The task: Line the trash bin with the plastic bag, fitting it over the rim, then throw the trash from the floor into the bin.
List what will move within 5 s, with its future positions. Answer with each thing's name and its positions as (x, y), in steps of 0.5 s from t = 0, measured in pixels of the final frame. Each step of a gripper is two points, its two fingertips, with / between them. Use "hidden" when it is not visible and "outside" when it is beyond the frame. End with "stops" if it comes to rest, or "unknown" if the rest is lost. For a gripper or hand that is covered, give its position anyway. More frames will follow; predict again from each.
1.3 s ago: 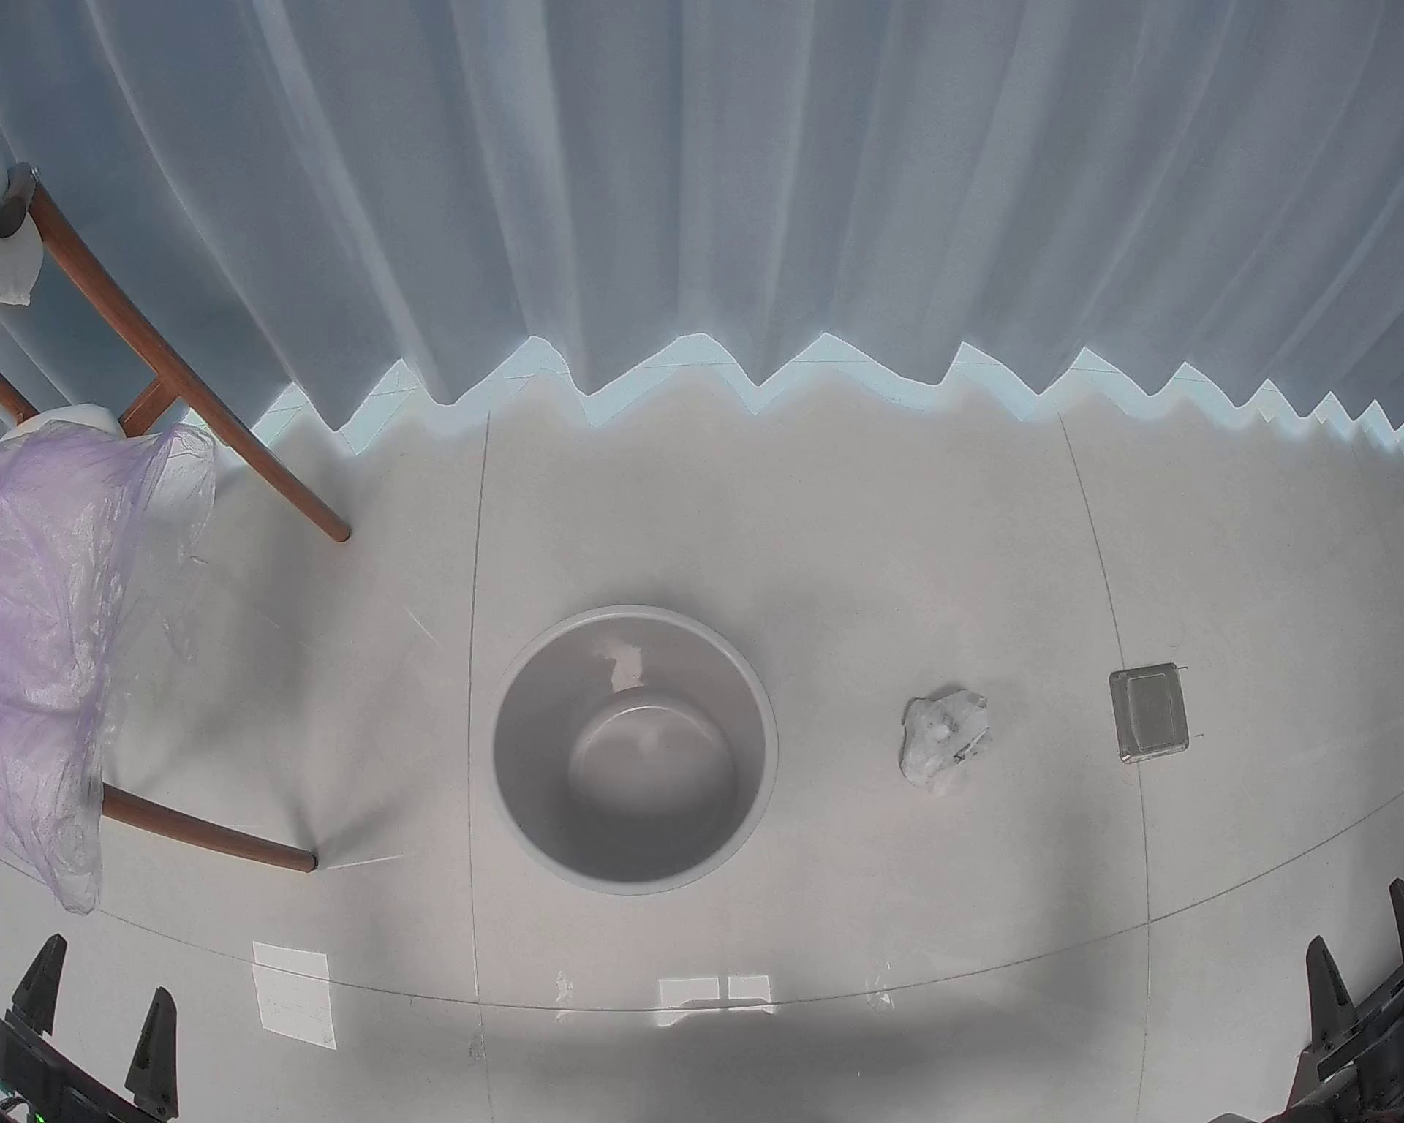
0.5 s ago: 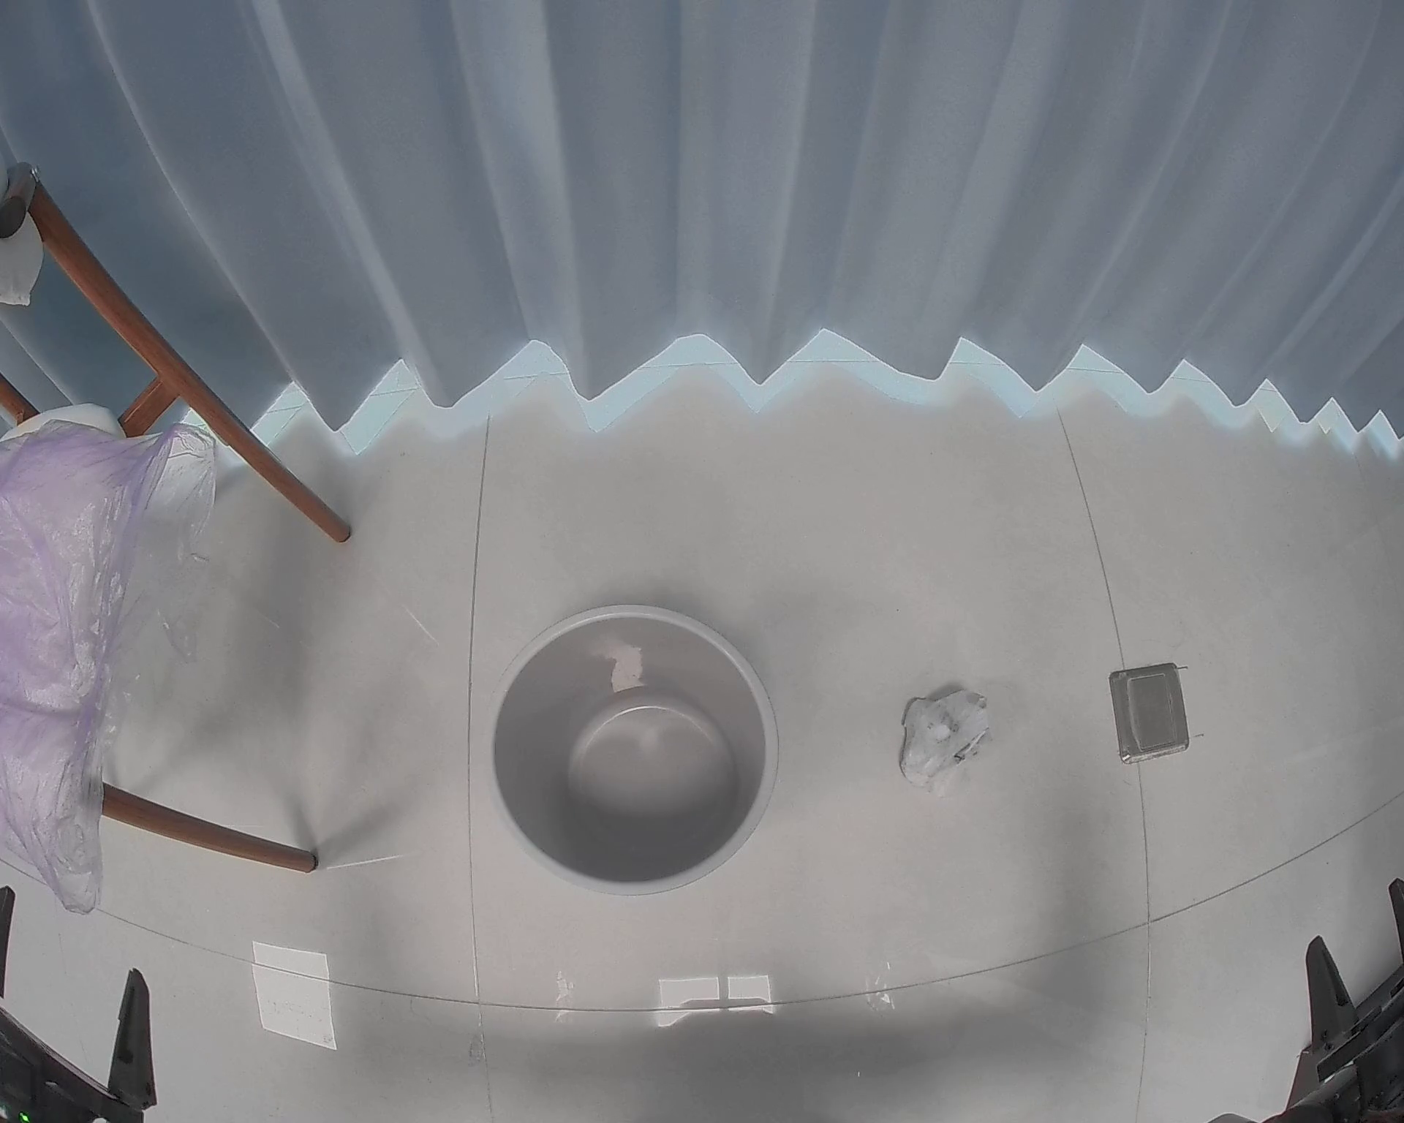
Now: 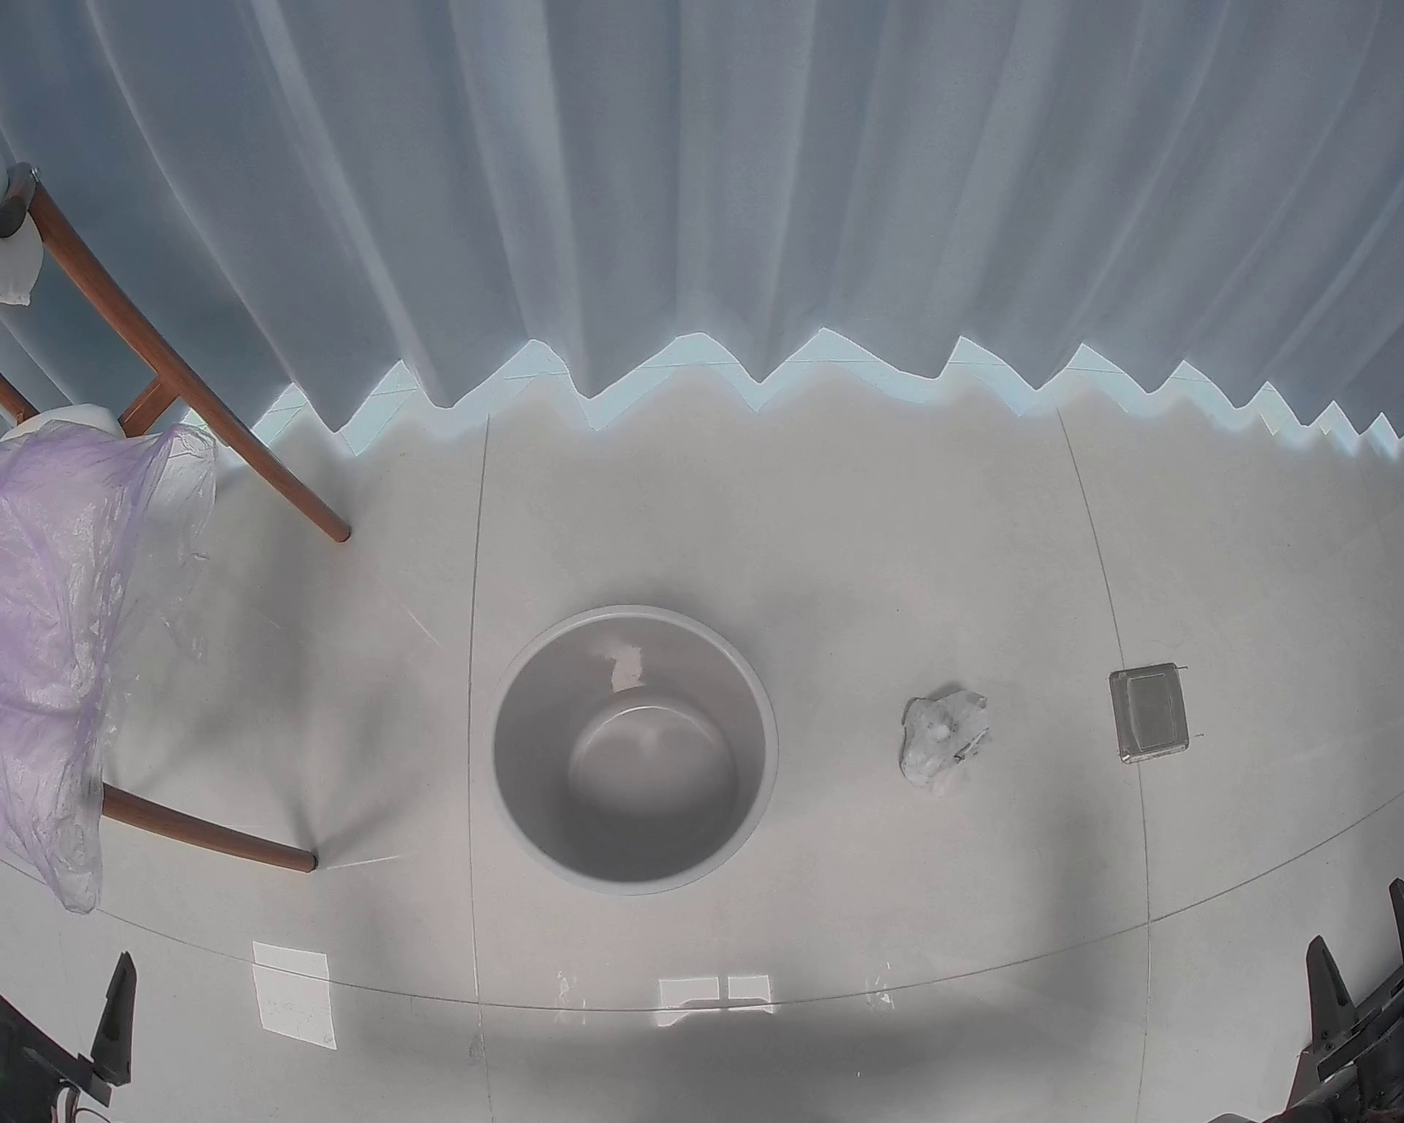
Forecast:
translucent purple plastic bag: (57, 632) (57, 632) (57, 632) (57, 632) (57, 632) (57, 632) (60, 632) (65, 632) (71, 632) (75, 635) (83, 643)
robot's left gripper: outside/(125, 957) (11, 800)/(131, 906) (10, 721)/(113, 840) (36, 659)/(126, 769) (75, 654)/(149, 765) (80, 632)/(148, 742) (94, 651)/(128, 705) (127, 674)/(132, 678) (132, 656)/(137, 658) (141, 673)/(144, 671) (130, 689)/(131, 684)

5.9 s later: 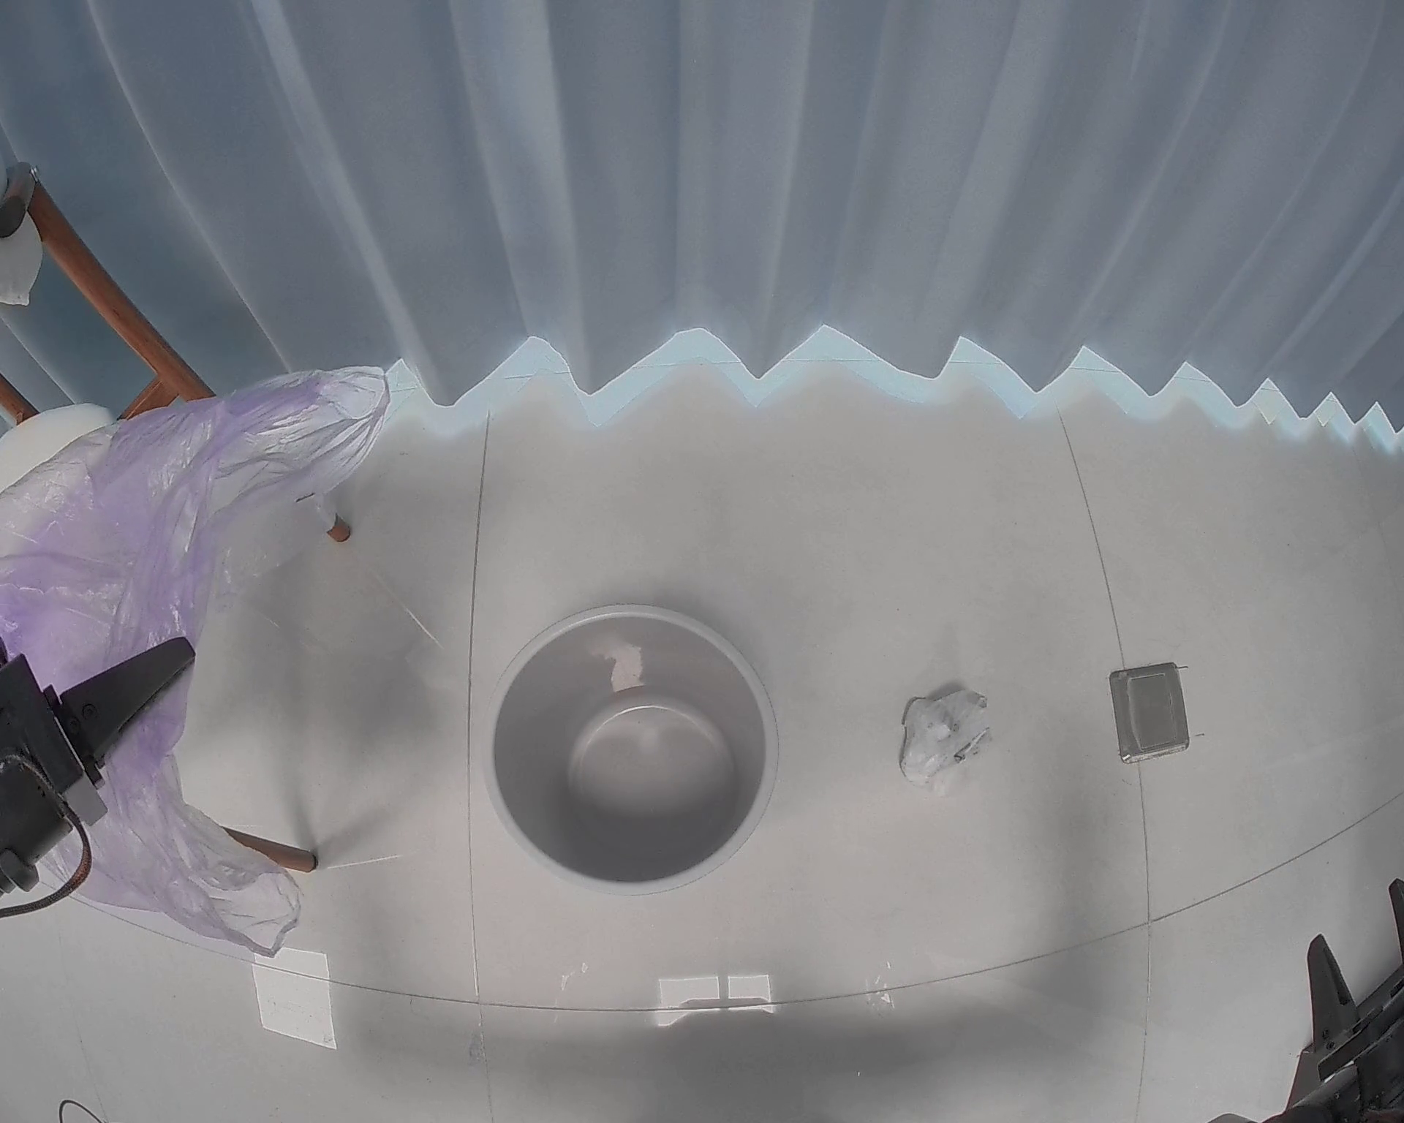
translucent purple plastic bag: (138, 629) (238, 636) (339, 648) (440, 686) (481, 701) (469, 712) (483, 700) (532, 680) (608, 681) (594, 686) (581, 702)
robot's left gripper: (184, 651)/(184, 648) (234, 639)/(233, 637) (262, 676)/(258, 675) (282, 662)/(280, 661) (308, 653)/(307, 650) (310, 616)/(310, 614) (431, 591)/(433, 589) (543, 443)/(547, 440) (584, 492)/(588, 490) (569, 486)/(573, 483) (563, 474)/(567, 471)
robot's right gripper: (1319, 942)/(1392, 892) (1319, 942)/(1392, 892) (1319, 942)/(1392, 892) (1319, 942)/(1392, 892) (1319, 942)/(1392, 892) (1319, 942)/(1392, 892) (1319, 942)/(1392, 892) (1316, 946)/(1391, 893) (1383, 867)/outside (1272, 774)/(1297, 779) (1046, 987)/(1099, 953)

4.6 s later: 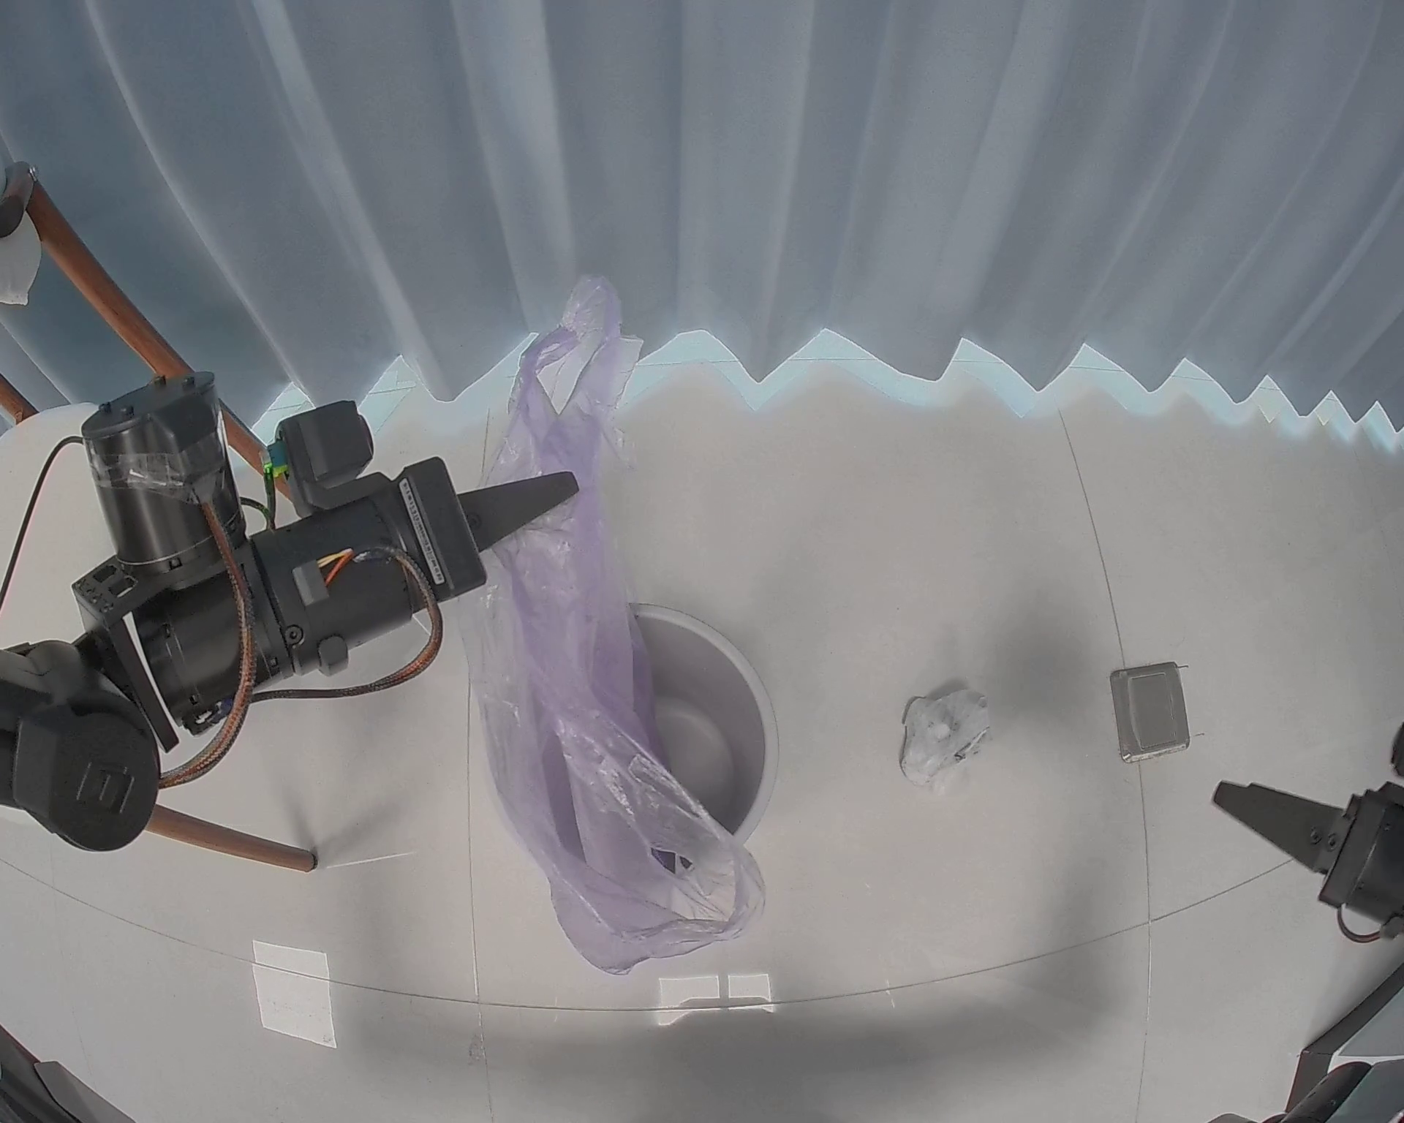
translucent purple plastic bag: (590, 686) (579, 706) (627, 715) (625, 722) (608, 730) (598, 699) (600, 690) (614, 717) (616, 761) (603, 814) (584, 843)
robot's left gripper: (565, 486)/(569, 483) (573, 467)/(577, 464) (608, 480)/(613, 478) (606, 527)/(611, 526) (599, 546)/(605, 545) (590, 600)/(596, 600) (588, 644)/(593, 644) (587, 696)/(592, 698) (655, 868)/(660, 872) (631, 991)/(636, 996) (664, 1050)/(668, 1056)
robot's right gripper: (1225, 796)/(1253, 799) (1016, 1006)/(1076, 971) (834, 1038)/(917, 993) (735, 1077)/(765, 1060) (630, 1021)/(636, 1020) (626, 767)/(631, 769) (626, 774)/(632, 775) (768, 940)/(774, 940) (899, 898)/(904, 899) (903, 680)/(907, 683) (802, 599)/(807, 597)

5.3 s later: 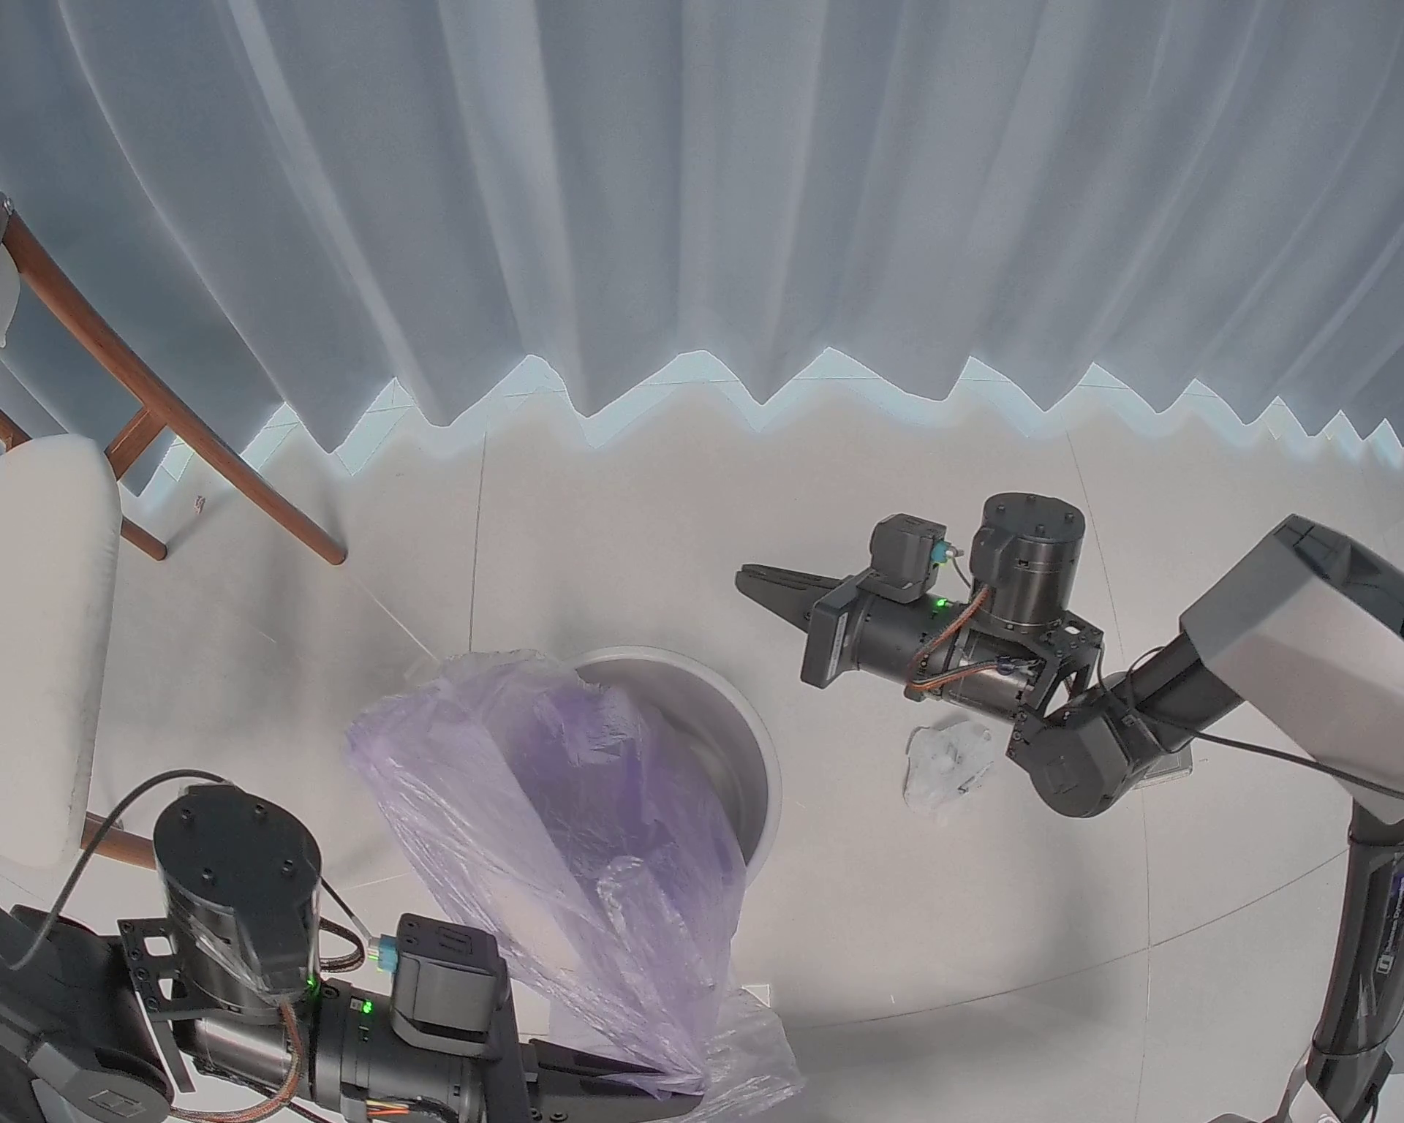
translucent purple plastic bag: (581, 860) (581, 866) (575, 876) (571, 875) (563, 857) (554, 838) (548, 847) (543, 875) (546, 908) (559, 899) (562, 864)
robot's left gripper: (693, 1092)/(696, 1099) (693, 1093)/(697, 1099) (688, 1078)/(691, 1084) (696, 1087)/(700, 1093) (626, 1063)/(629, 1069) (496, 1028)/(495, 1037) (470, 1082)/(467, 1088) outside outside (505, 1117)/(500, 1122) (548, 1059)/(544, 1066)
robot's right gripper: (745, 585)/(749, 583) (641, 626)/(644, 622) (672, 879)/(674, 873) (780, 790)/(782, 785) (862, 678)/(864, 675) (788, 613)/(791, 609) (624, 611)/(627, 606) (532, 659)/(535, 653) (547, 793)/(549, 786) (593, 823)/(595, 817) (781, 585)/(785, 585)

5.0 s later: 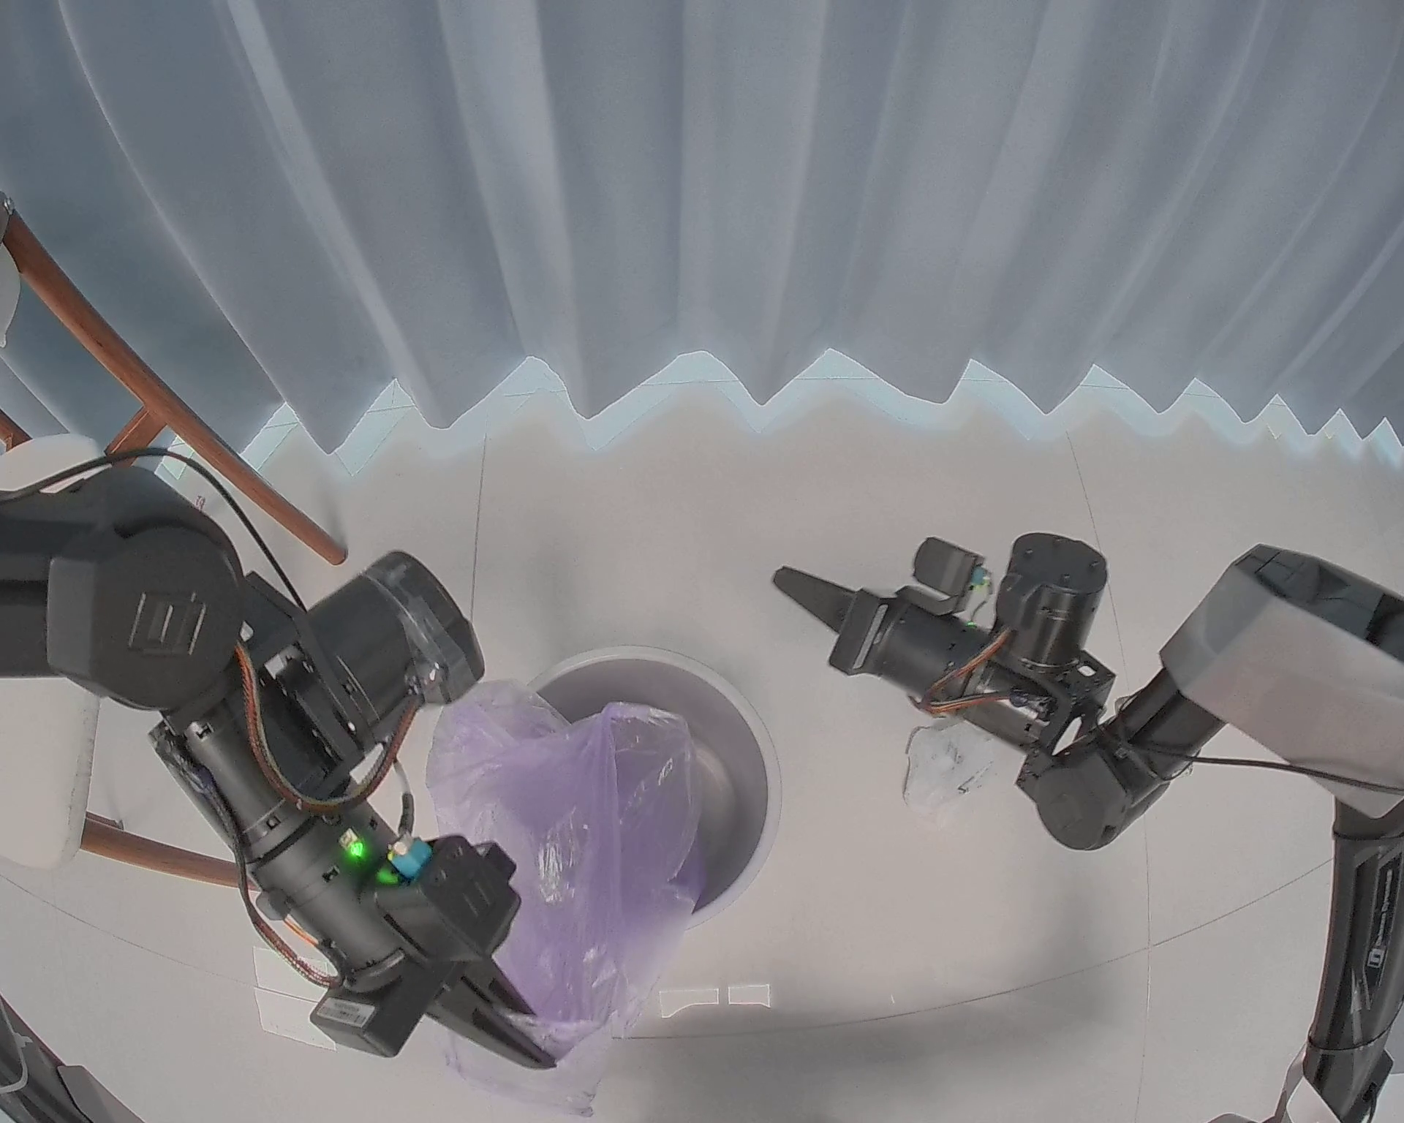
translucent purple plastic bag: (562, 864) (579, 830) (619, 779) (633, 752) (629, 755) (627, 755) (622, 748) (620, 745) (620, 746) (629, 750) (658, 737)
robot's left gripper: (548, 1059)/(544, 1066) (595, 968)/(593, 977) (683, 774)/(687, 780) (692, 807)/(697, 810) (678, 756)/(683, 758) (667, 761)/(672, 763) (662, 753)/(667, 755) (659, 756)/(665, 758) (658, 755)/(664, 757) (623, 754)/(683, 777) (509, 784)/(611, 800)
robot's right gripper: (781, 585)/(785, 585) (936, 698)/(940, 699) (991, 745)/(994, 746) (943, 809)/(947, 808) (833, 893)/(849, 885) (724, 962)/(836, 890) (680, 1014)/(789, 933) (661, 932)/(772, 870) (672, 897)/(724, 873) (699, 915)/(706, 912) (745, 913)/(751, 911)

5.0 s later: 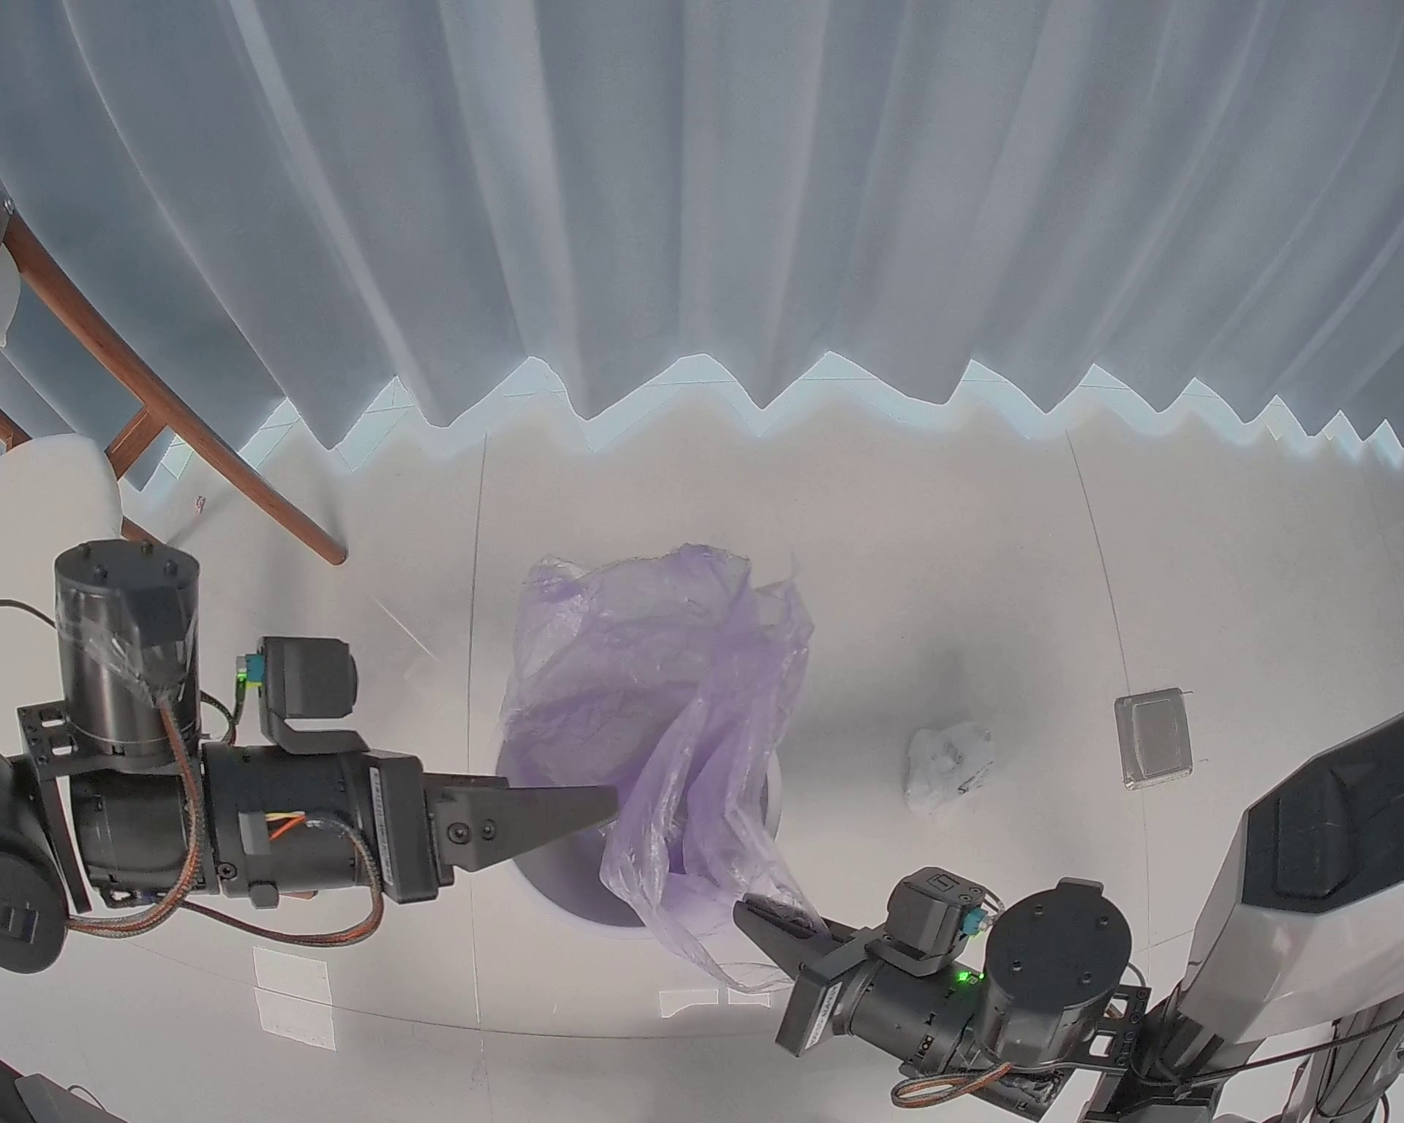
translucent purple plastic bag: (658, 737) (681, 742) (677, 751) (670, 754) (669, 750) (669, 755) (669, 759) (662, 778) (636, 785) (656, 784) (669, 778)
robot's left gripper: (509, 784)/(611, 800) (522, 721)/(626, 725) (679, 629)/(804, 628) (684, 651)/(810, 650) (571, 676)/(692, 677) (600, 651)/(723, 650) (697, 666)/(715, 666) (602, 741)/(608, 742) (414, 973)/(419, 975) (379, 1019)/(383, 1021) (410, 853)/(415, 852)
robot's right gripper: (745, 913)/(751, 911) (739, 922)/(746, 919) (706, 966)/(713, 963) (706, 968)/(713, 965) (713, 976)/(720, 973) (712, 980)/(718, 976) (711, 980)/(718, 976) (738, 935)/(744, 932) (846, 764)/(851, 764) (893, 746)/(899, 747) (899, 765)/(904, 765)

